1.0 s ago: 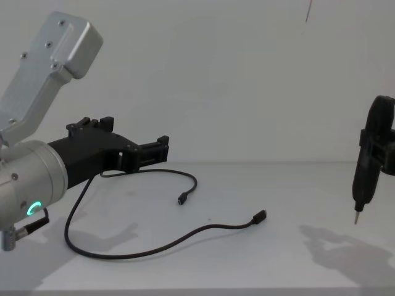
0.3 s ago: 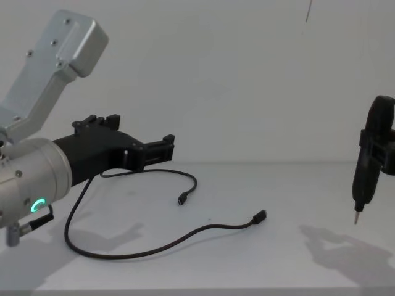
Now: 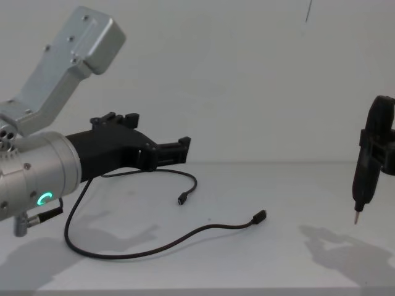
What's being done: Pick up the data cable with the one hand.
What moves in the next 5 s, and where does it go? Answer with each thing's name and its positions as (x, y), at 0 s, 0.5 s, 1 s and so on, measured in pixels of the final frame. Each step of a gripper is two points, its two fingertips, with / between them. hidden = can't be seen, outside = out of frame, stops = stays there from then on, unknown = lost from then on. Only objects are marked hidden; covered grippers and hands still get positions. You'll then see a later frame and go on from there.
left gripper: (186, 146)/(134, 121) (210, 175)/(167, 141) (220, 229)/(187, 186) (221, 234)/(185, 195) (222, 239)/(183, 205) (226, 240)/(191, 214) (230, 242)/(198, 224) (225, 238)/(204, 226) (219, 234)/(210, 227) (212, 224)/(208, 220) (203, 218)/(199, 214)

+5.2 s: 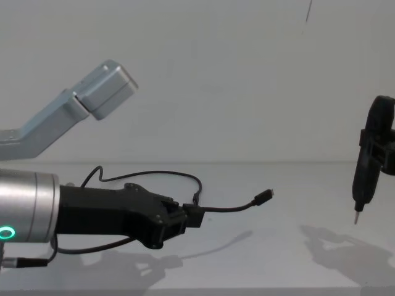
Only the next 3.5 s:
black voltage tester pen: (373, 154) (367, 136) (355, 112) (334, 90) (317, 89) (306, 102) (300, 113) (299, 114)
left gripper: (199, 218)/(195, 213) (195, 212)/(190, 208) (192, 209)/(187, 204) stops
right gripper: (372, 141)/(364, 138) (367, 123)/(359, 120) (355, 97)/(348, 95) (334, 73)/(329, 71) (317, 72)/(312, 70) (305, 86)/(300, 84) (299, 99)/(295, 96) (298, 100)/(294, 97)

